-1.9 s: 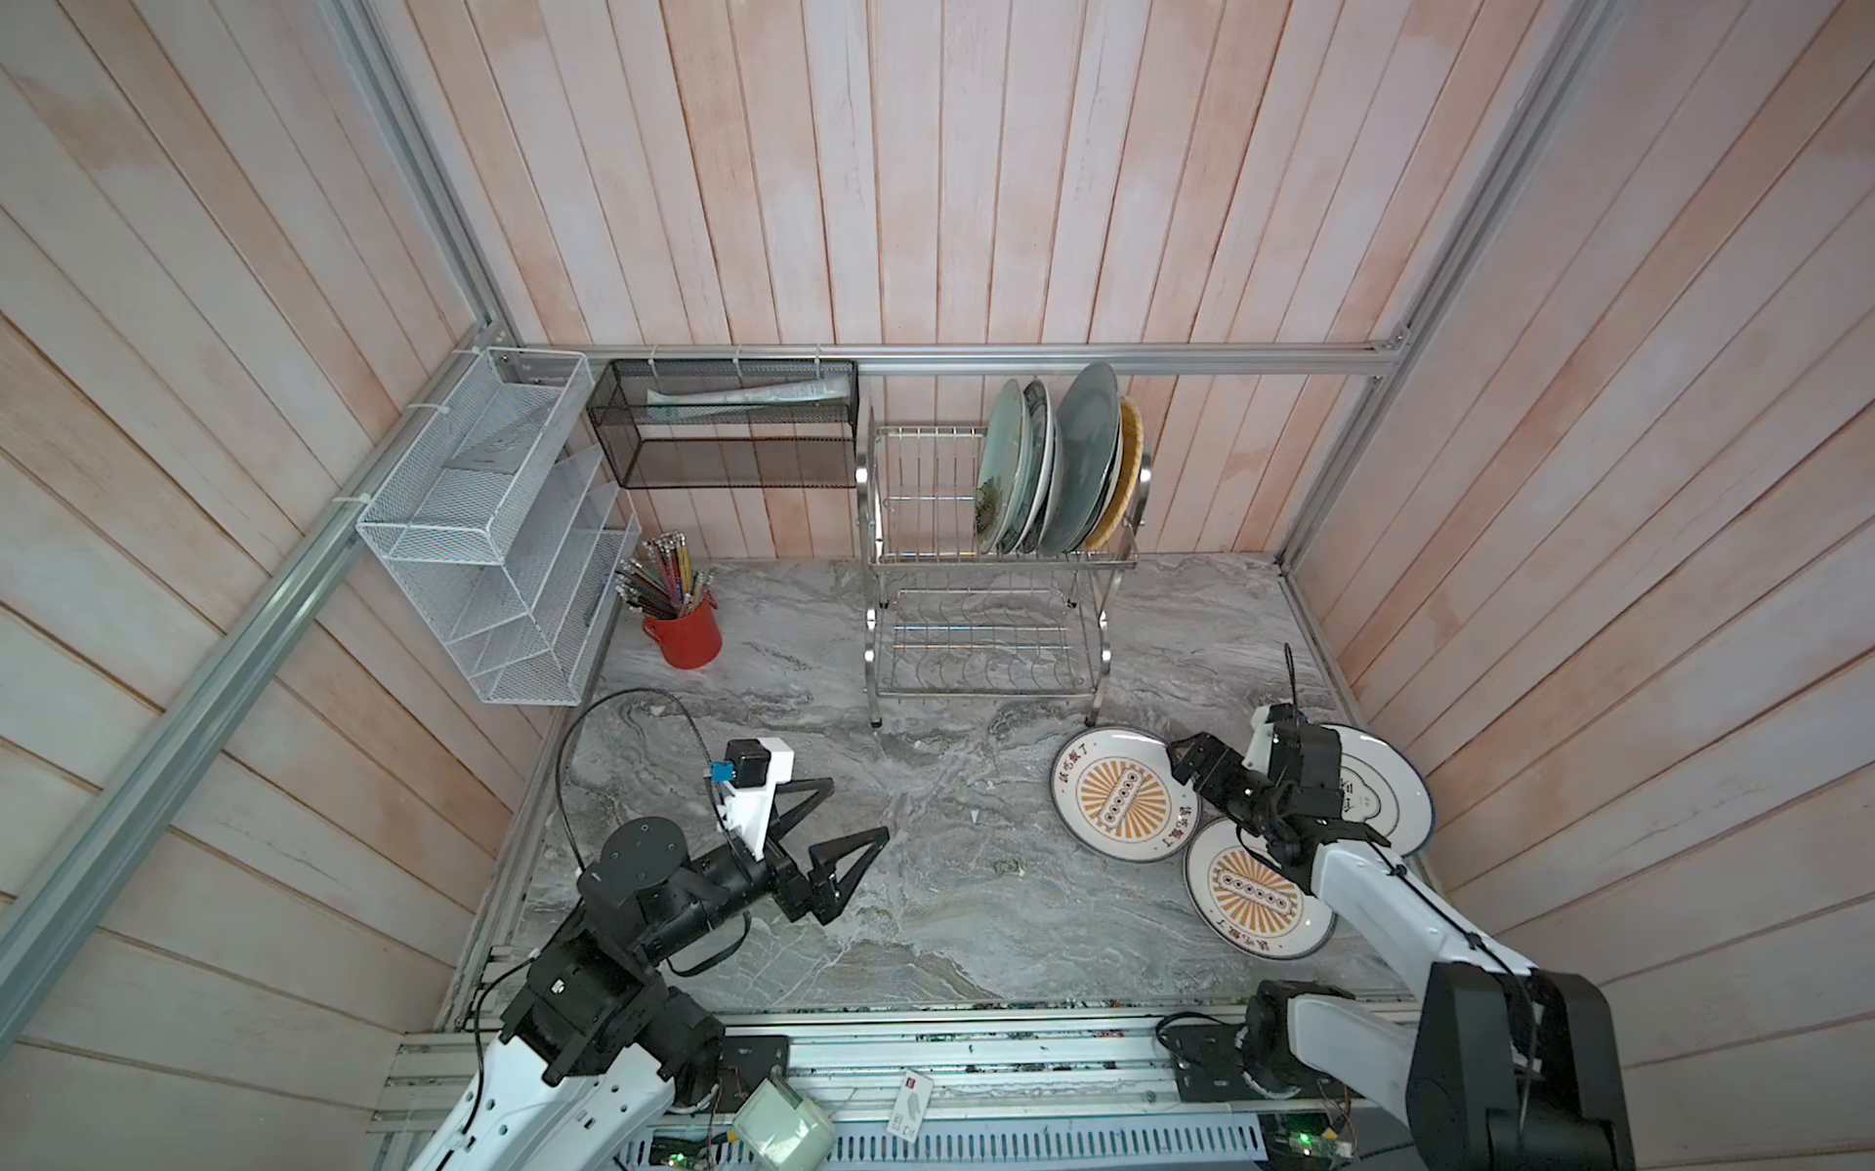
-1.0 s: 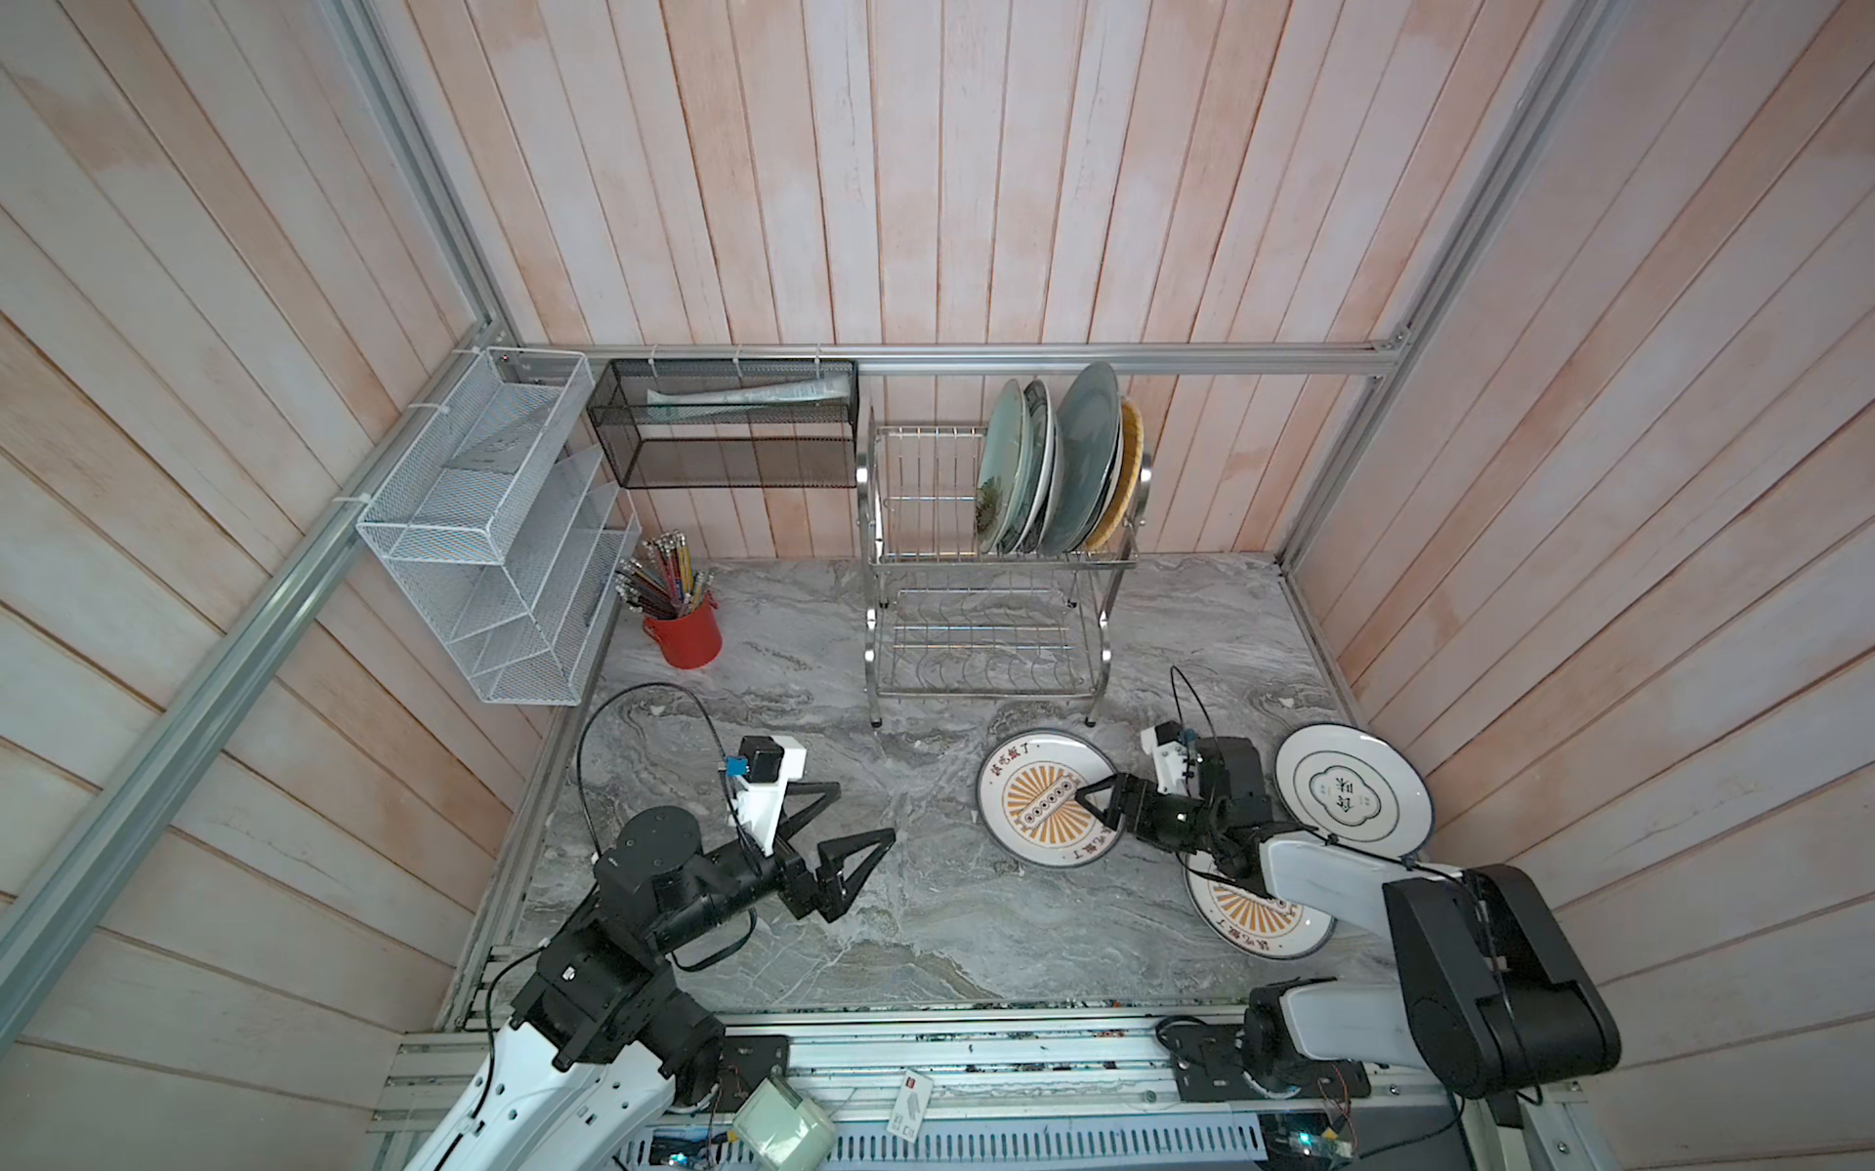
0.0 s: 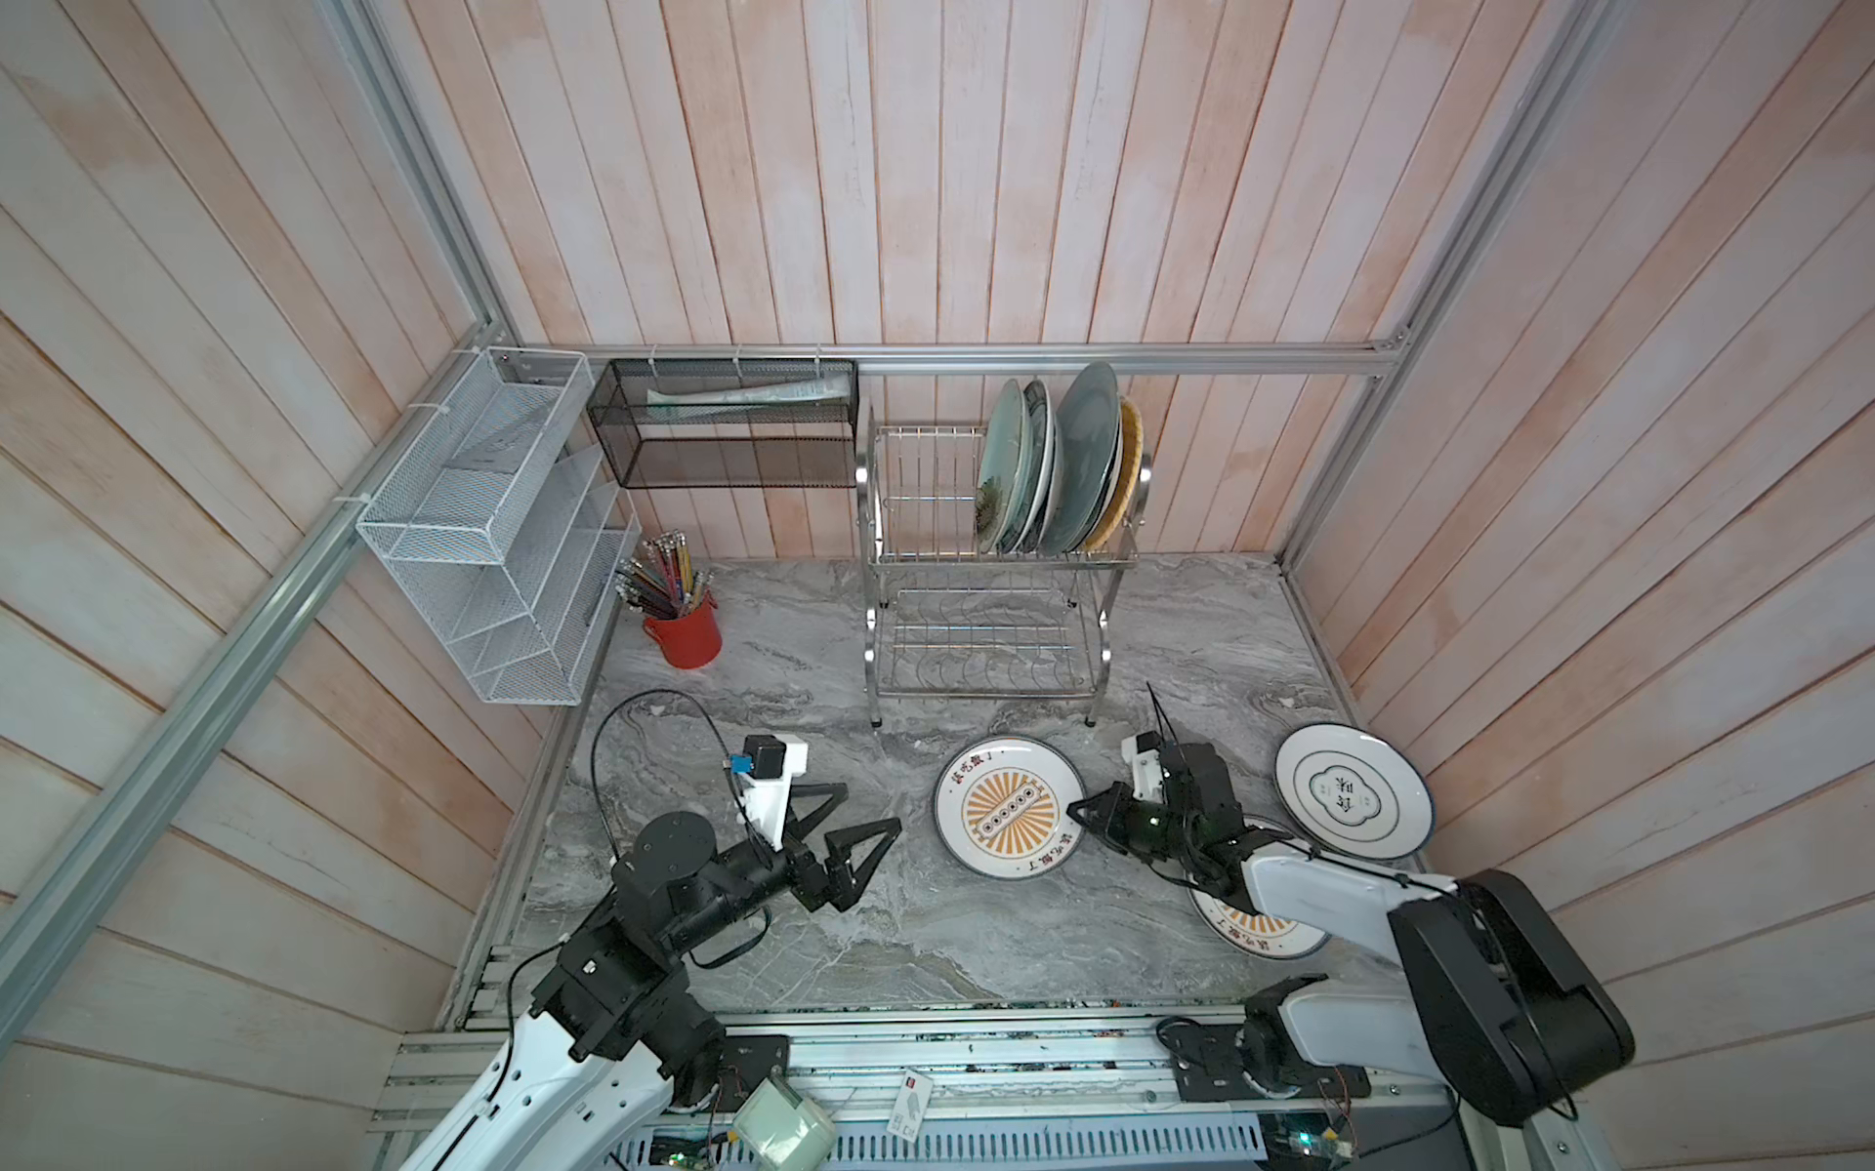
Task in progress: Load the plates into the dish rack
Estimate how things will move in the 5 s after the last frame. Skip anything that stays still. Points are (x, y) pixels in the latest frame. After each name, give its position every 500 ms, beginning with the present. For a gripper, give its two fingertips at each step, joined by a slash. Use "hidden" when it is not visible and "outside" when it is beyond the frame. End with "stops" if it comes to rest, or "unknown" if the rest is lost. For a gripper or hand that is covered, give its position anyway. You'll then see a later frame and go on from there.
white plate with orange sunburst: (1008, 805) (1031, 770) (1063, 749) (1072, 752) (1041, 777) (994, 706) (937, 571) (970, 457) (979, 427) (977, 448) (976, 458)
robot's left gripper: (849, 789)/(900, 825) (994, 828)/(1042, 913) (1059, 797)/(1080, 855) (1093, 803)/(1095, 807) (1063, 807)/(1065, 812) (1001, 839)/(1005, 844) (941, 589)/(947, 591) (977, 456)/(983, 456) (987, 404)/(992, 403) (982, 429)/(987, 428) (985, 438)/(990, 437)
robot's right gripper: (1070, 809)/(1072, 810) (1097, 776)/(1099, 778) (1131, 768)/(1133, 771) (1138, 767)/(1140, 769) (1111, 719)/(1146, 758) (1150, 695)/(1173, 712) (1137, 745)/(1154, 741) (1144, 767)/(1157, 759) stops

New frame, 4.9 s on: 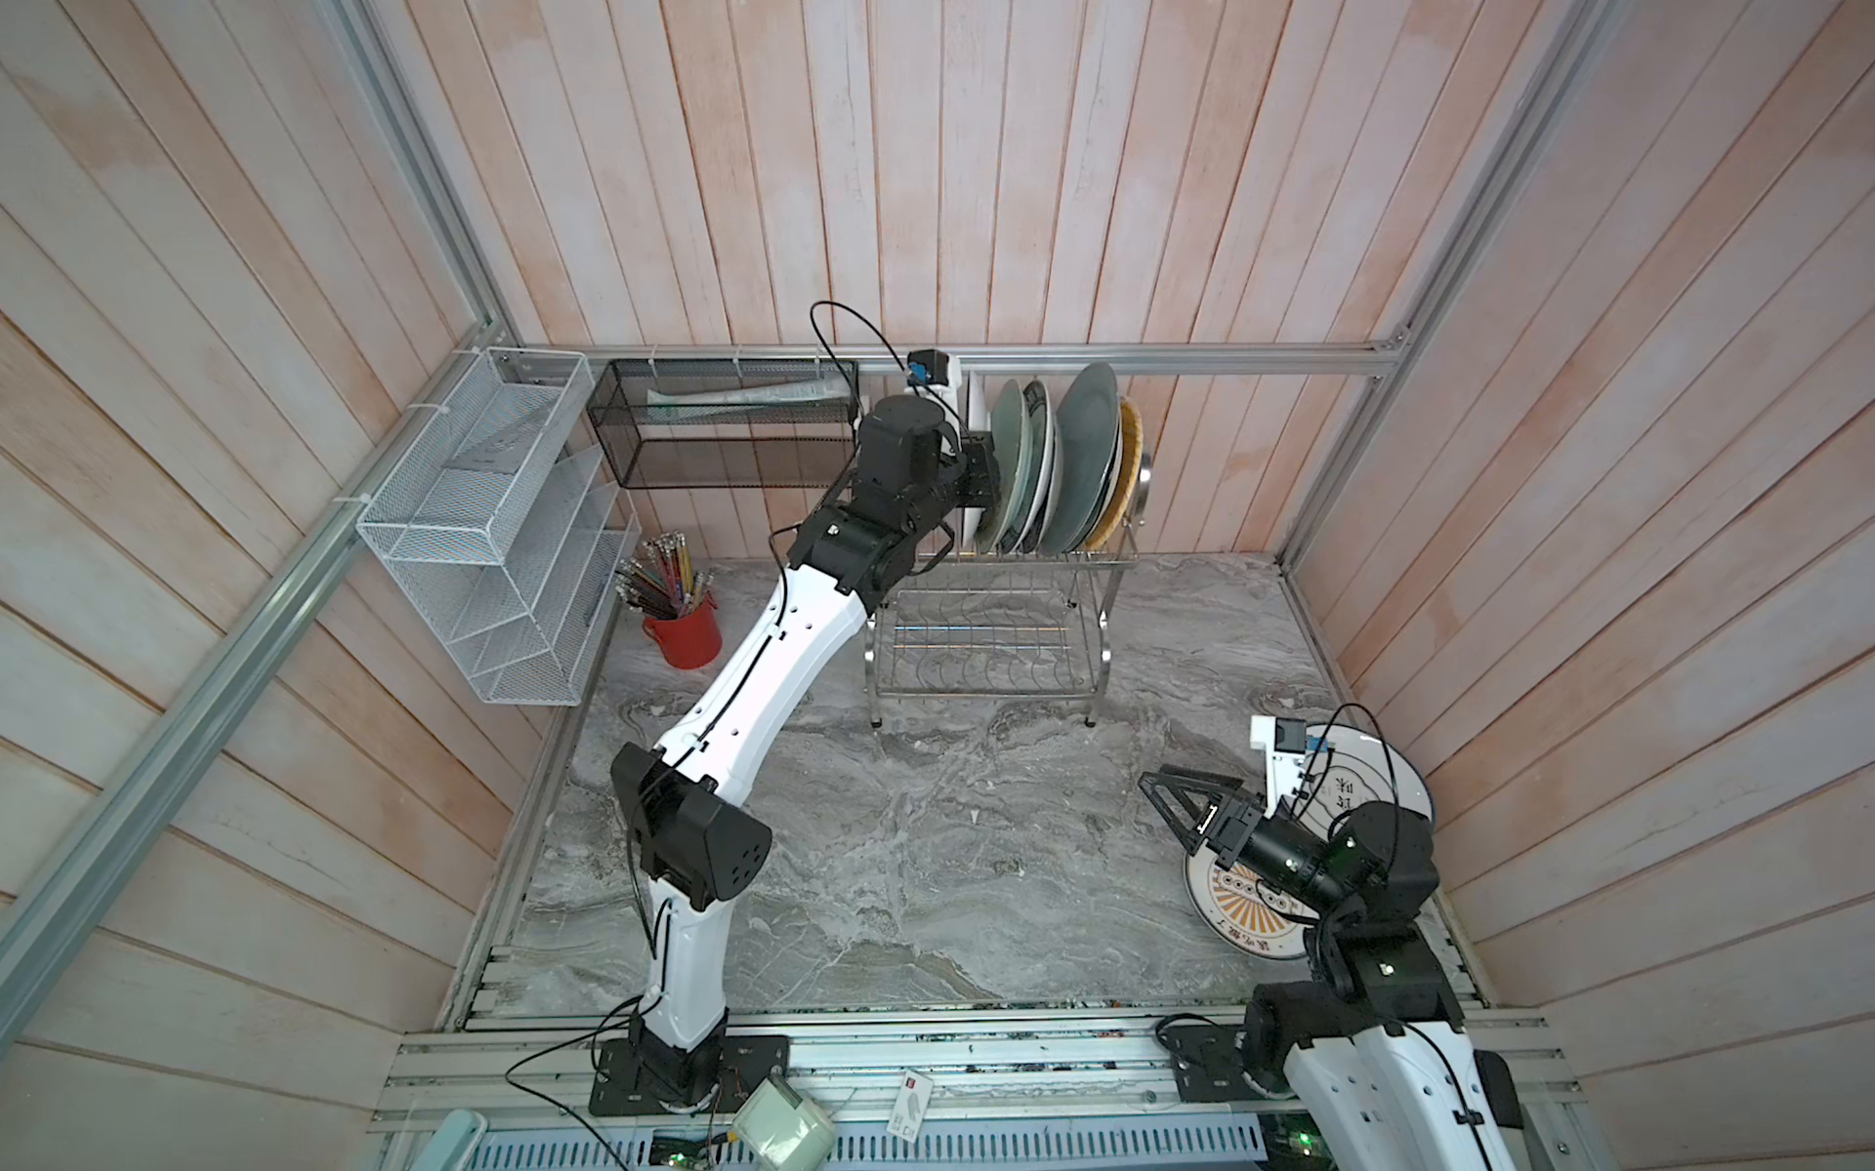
robot's left gripper: (985, 436)/(989, 436) (986, 422)/(990, 422) (983, 434)/(987, 434) (994, 441)/(1001, 442) (988, 446)/(1010, 448) (970, 399)/(1002, 401) (891, 438)/(945, 444) (831, 718)/(887, 770) (842, 792)/(894, 833) stops
robot's right gripper: (1144, 775)/(1162, 770) (1146, 775)/(1162, 770) (1146, 775)/(1162, 770) (1146, 775)/(1162, 770) (1146, 775)/(1162, 770) (1144, 777)/(1162, 776) (1149, 756)/(1174, 766) (1182, 722)/(1224, 758) (1341, 769)/(1373, 835) (1355, 830)/(1368, 893) (1355, 824)/(1360, 878)

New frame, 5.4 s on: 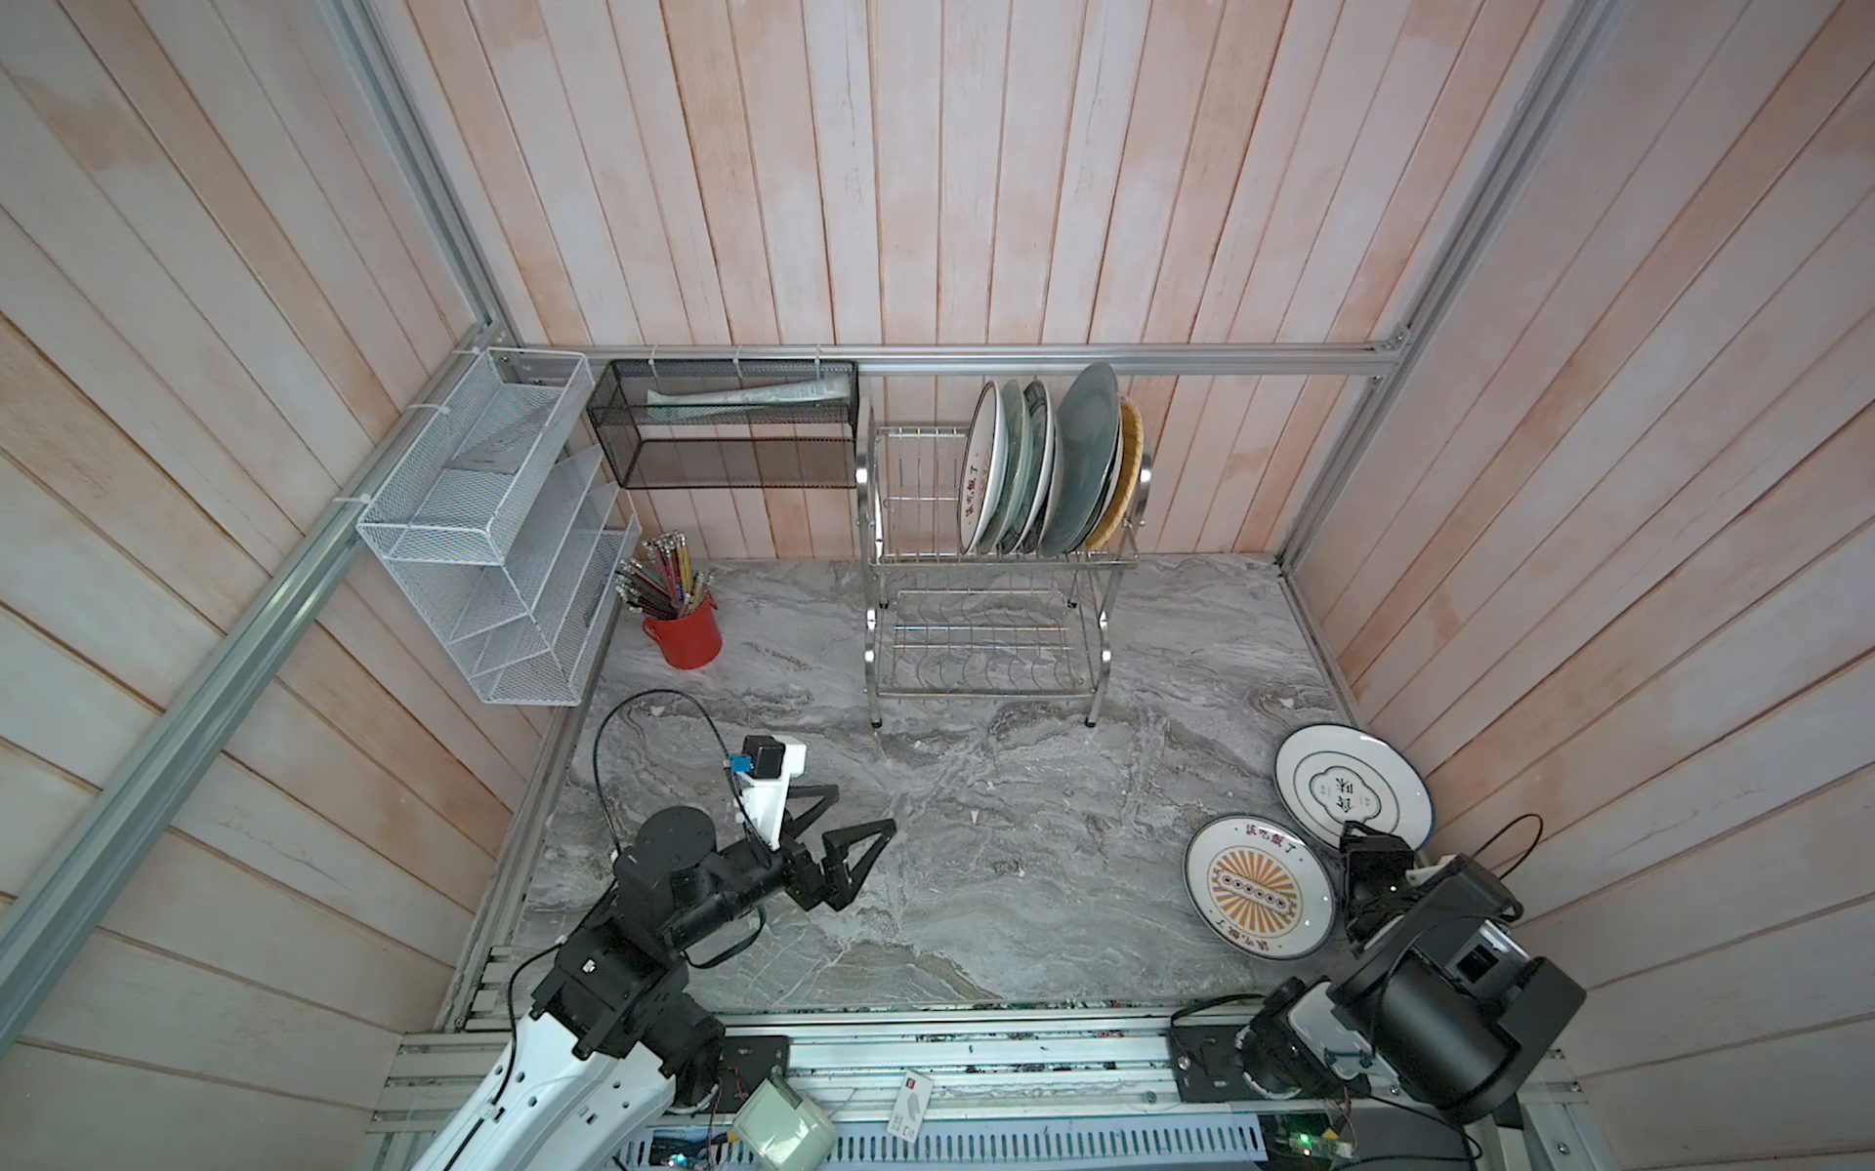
white plate with black emblem: (1354, 790) (1349, 738) (1286, 689) (1198, 686) (1122, 713) (1063, 731) (1063, 718) (1077, 720) (1087, 722) (1082, 720) (1072, 756)
robot's left gripper: (840, 791)/(893, 826) (838, 790)/(891, 826) (827, 785)/(882, 819) (818, 781)/(875, 816) (814, 779)/(873, 809) (872, 784)/(930, 811) (1030, 784)/(1080, 858) (1073, 767)/(1089, 821) (1090, 769)/(1095, 793) (1094, 779)/(1094, 782) (1070, 789)/(1071, 793)
robot's right gripper: (1350, 824)/(1349, 858) (1342, 816)/(1342, 819) (1303, 732)/(1305, 735) (1229, 755)/(1231, 758) (1150, 776)/(1152, 777) (1118, 773)/(1120, 774) (1110, 768)/(1112, 771) (1121, 780)/(1123, 782) (1129, 782)/(1131, 785) (1130, 777)/(1137, 792) (1127, 727)/(1154, 774)

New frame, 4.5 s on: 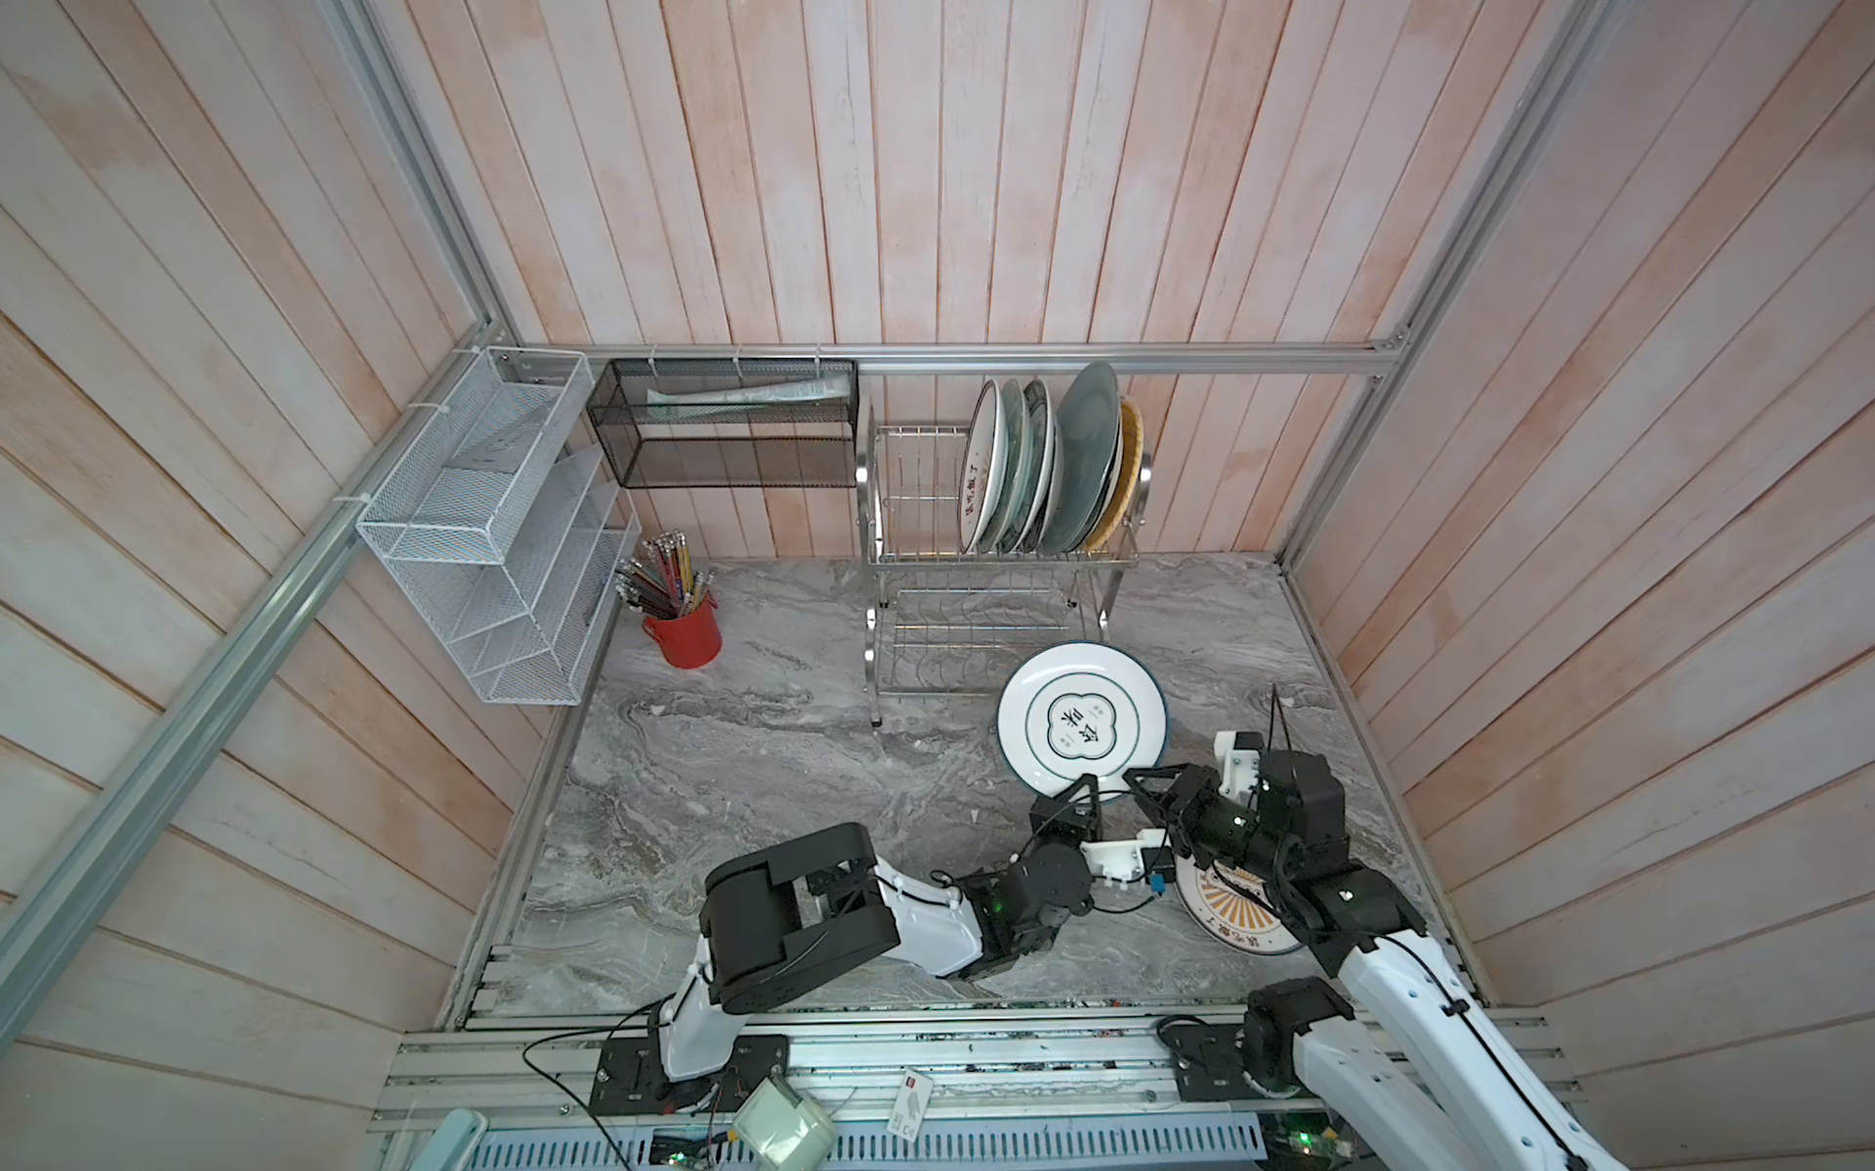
white plate with black emblem: (1081, 720) (1071, 759) (1062, 797) (1029, 764) (962, 622) (938, 516) (944, 447) (945, 437) (943, 456) (953, 465) (961, 468)
robot's left gripper: (1092, 777)/(1093, 780) (1069, 792)/(1070, 796) (1067, 854)/(1069, 860) (1023, 839)/(1027, 845) (962, 711)/(968, 716) (899, 441)/(906, 442) (947, 426)/(951, 427) (946, 422)/(950, 422) (949, 440)/(953, 439) (966, 457)/(971, 457) (967, 443)/(980, 444)
robot's right gripper: (1128, 773)/(1138, 795) (1128, 723)/(1155, 770) (1143, 685)/(1179, 711) (1131, 704)/(1171, 702) (1111, 746)/(1144, 725) (1052, 787)/(1084, 745) (1022, 807)/(1055, 763) (996, 814)/(1032, 767) stops

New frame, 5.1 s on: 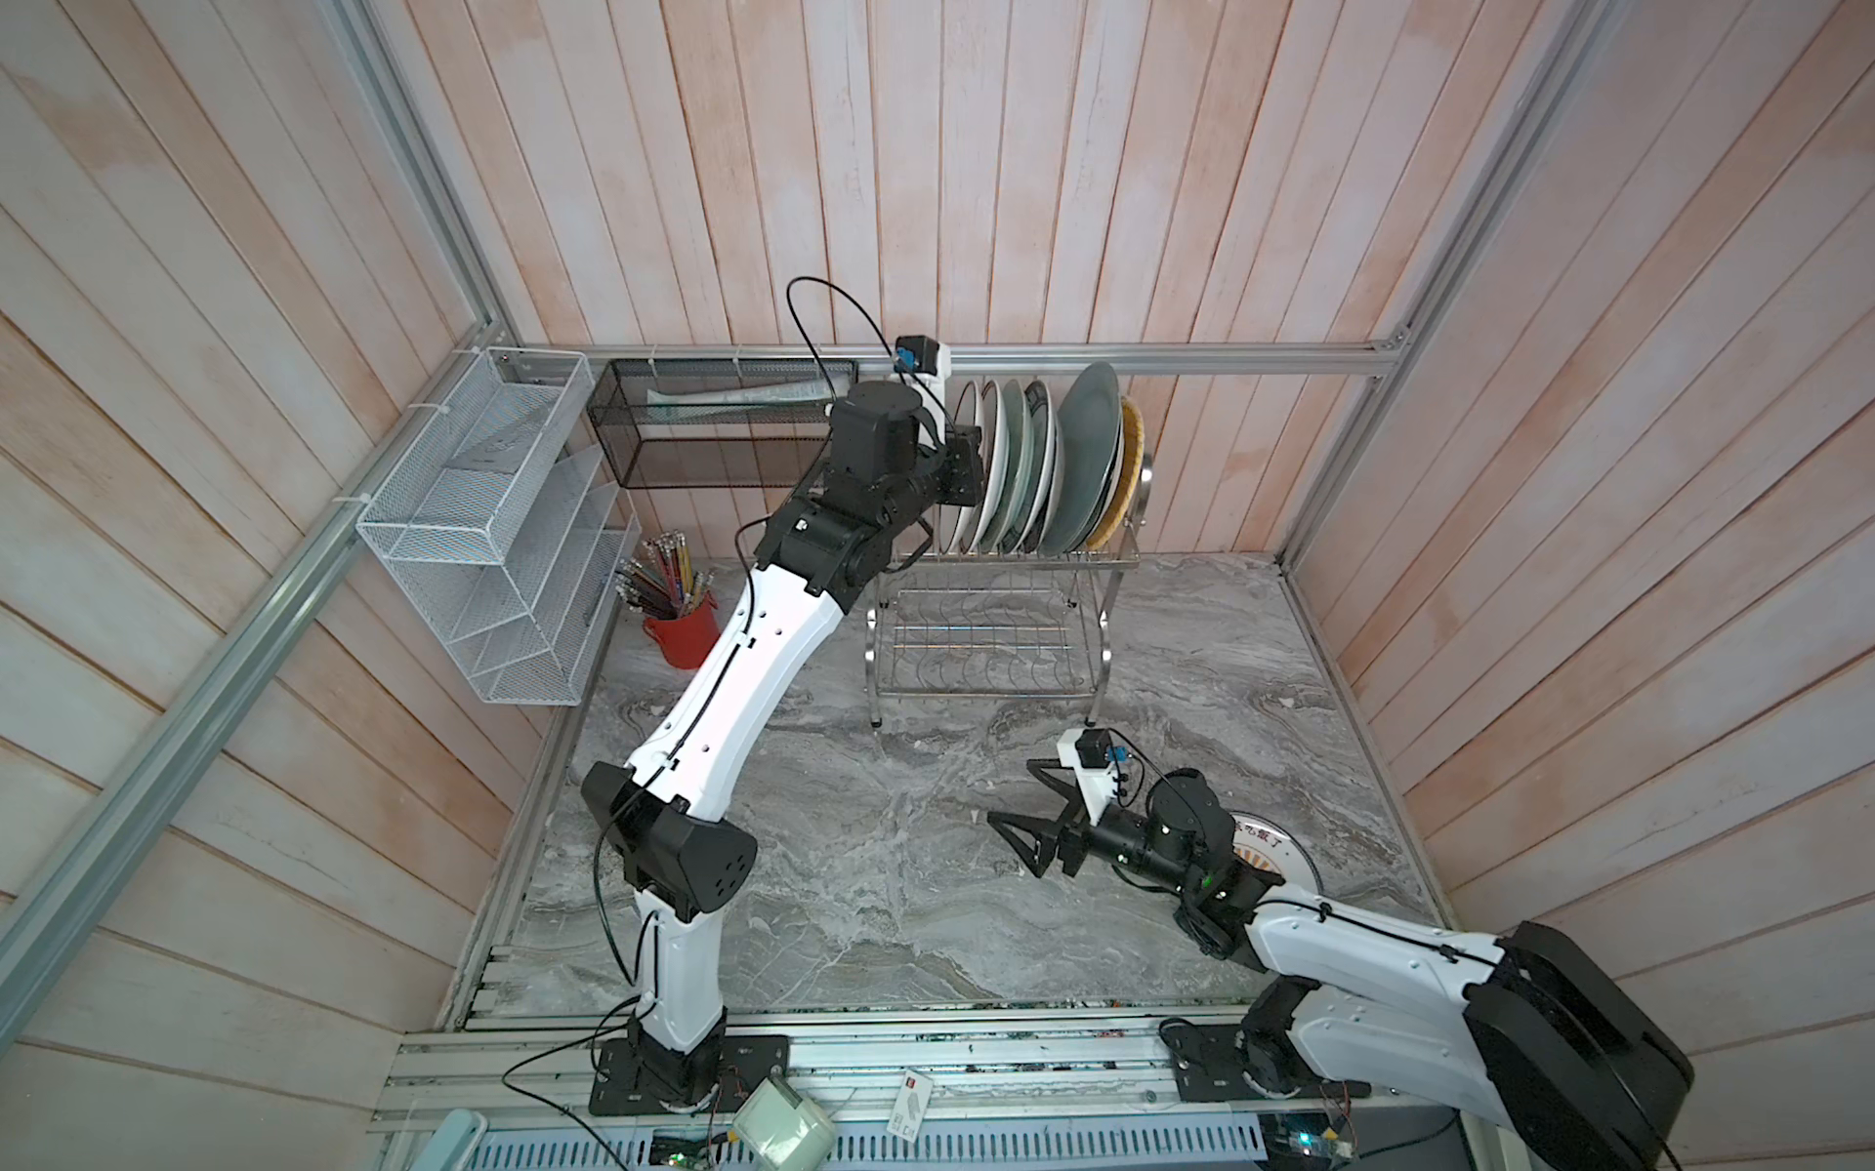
white plate with orange sunburst: (1248, 881) (1248, 881) (1248, 881) (1248, 881) (1248, 881) (1248, 881) (1225, 871) (1101, 831) (1085, 823) (1064, 809) (1057, 808)
robot's left gripper: (966, 432)/(979, 433) (950, 406)/(964, 406) (852, 504)/(892, 509) (805, 731)/(870, 760) (807, 790)/(870, 813) stops
robot's right gripper: (990, 815)/(1026, 767) (991, 813)/(1028, 764) (993, 808)/(1032, 760) (1030, 753)/(1081, 721) (1202, 734)/(1259, 773) (1313, 839)/(1345, 916) (1286, 819)/(1307, 890) (1120, 816)/(1153, 867) (1119, 822)/(1142, 856) (1114, 824)/(1125, 837) (1111, 829)/(1113, 832)

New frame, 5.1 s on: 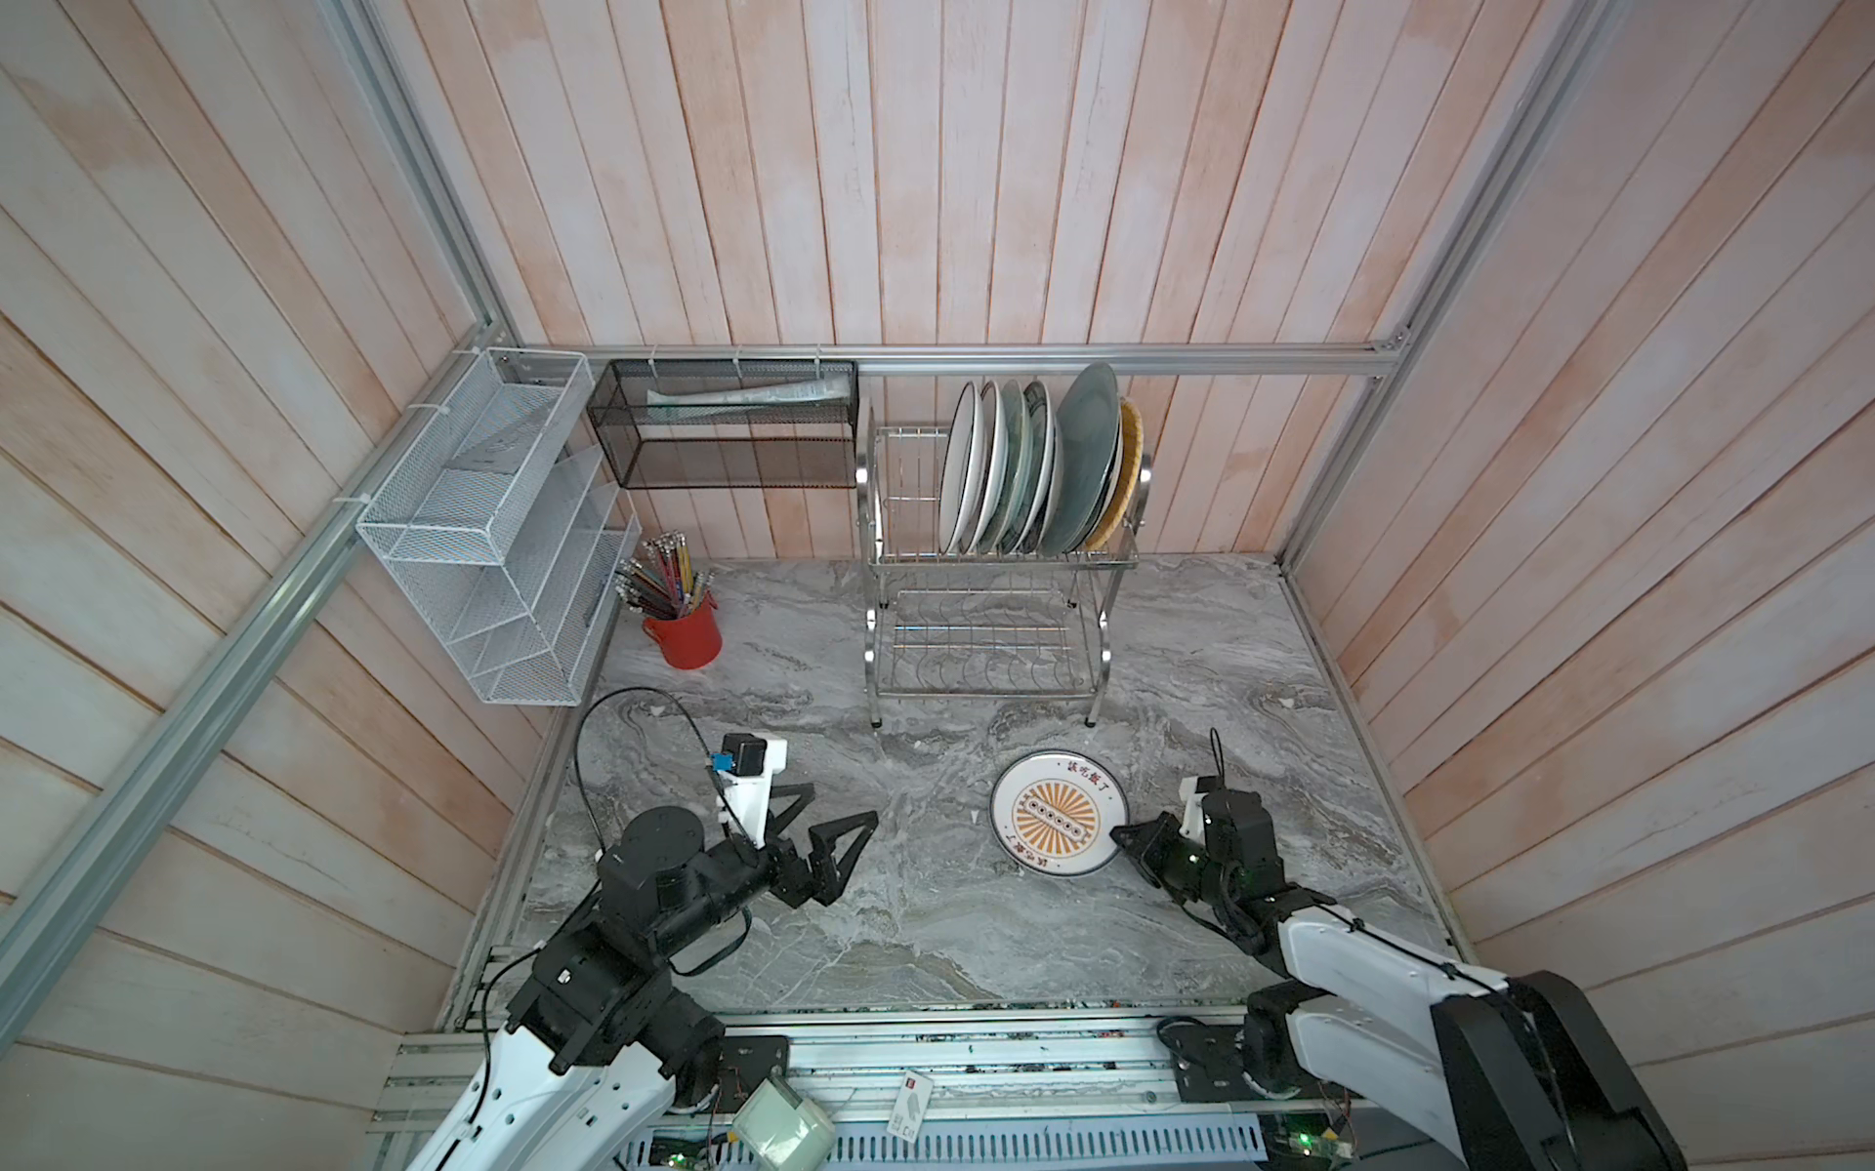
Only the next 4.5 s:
white plate with orange sunburst: (1058, 811) (1060, 796) (1066, 758) (1077, 753) (1083, 750) (1080, 752) (1077, 754) (1066, 779) (1025, 823) (955, 740)
robot's left gripper: (816, 789)/(876, 818) (818, 785)/(876, 812) (912, 797)/(964, 839) (1038, 802)/(1075, 893) (1088, 795)/(1096, 850) (1113, 785)/(1115, 803) (1117, 791)/(1117, 796) (1101, 798)/(1103, 803) (1045, 864)/(1048, 872) (931, 791)/(935, 798)
robot's right gripper: (1115, 833)/(1117, 835) (1116, 817)/(1118, 820) (1126, 780)/(1128, 783) (1140, 774)/(1142, 778) (1143, 775)/(1145, 778) (1146, 777)/(1147, 781) (1148, 780)/(1150, 783) (1132, 729)/(1164, 783) (1154, 665)/(1195, 700) (1111, 701)/(1152, 691)

